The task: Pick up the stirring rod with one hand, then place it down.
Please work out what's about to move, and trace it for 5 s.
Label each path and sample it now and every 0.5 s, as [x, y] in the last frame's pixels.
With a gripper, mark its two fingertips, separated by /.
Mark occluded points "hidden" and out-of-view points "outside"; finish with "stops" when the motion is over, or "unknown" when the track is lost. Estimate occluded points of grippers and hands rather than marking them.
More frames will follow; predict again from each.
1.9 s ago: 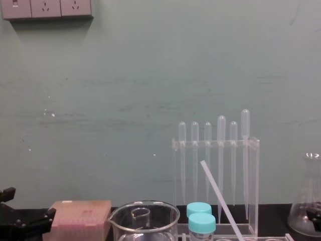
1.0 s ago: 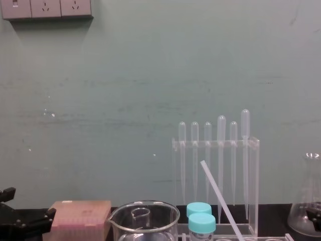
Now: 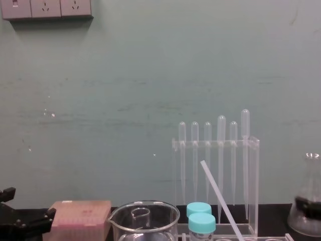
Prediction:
white stirring rod: [235, 226] [235, 226] [235, 226] [235, 226] [235, 226] [235, 226] [235, 226] [233, 204] [239, 163] [251, 109] [257, 102]
right black gripper: [297, 202]/[320, 184] [235, 177]/[259, 161] [194, 178]/[217, 162] [185, 190]/[208, 175] [186, 194]/[210, 177] [189, 190]/[204, 179] [197, 186]/[201, 183] [202, 158]/[206, 154] [214, 114]/[218, 111] [230, 62]/[234, 58] [237, 55]/[241, 51]

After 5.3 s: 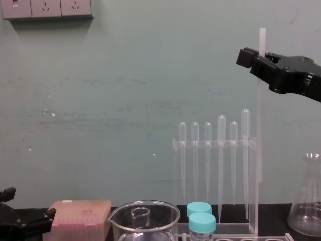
white stirring rod: [260, 105] [260, 109] [260, 112] [259, 114] [258, 116] [258, 118] [257, 139] [253, 165] [247, 187] [244, 201] [244, 209]
right black gripper: [240, 58]/[244, 54] [239, 62]/[243, 58] [238, 65]/[243, 61] [238, 67]/[242, 63] [237, 68]/[241, 64] [236, 70]/[240, 66] [235, 90]/[240, 86] [231, 116]/[236, 112] [225, 137]/[229, 133] [222, 150]/[227, 147] [222, 159]/[229, 155]

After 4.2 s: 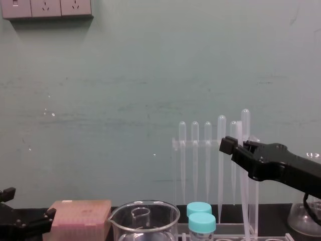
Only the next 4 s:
white stirring rod: [244, 196] [244, 204] [244, 212] [240, 221] stops
right black gripper: [222, 145]/[226, 142] [222, 154]/[228, 150] [223, 163]/[230, 158] [219, 169]/[232, 162] [217, 170]/[238, 161] [238, 186]/[264, 175] [295, 196]/[320, 183] [309, 200]/[320, 186] [310, 199]/[320, 185]

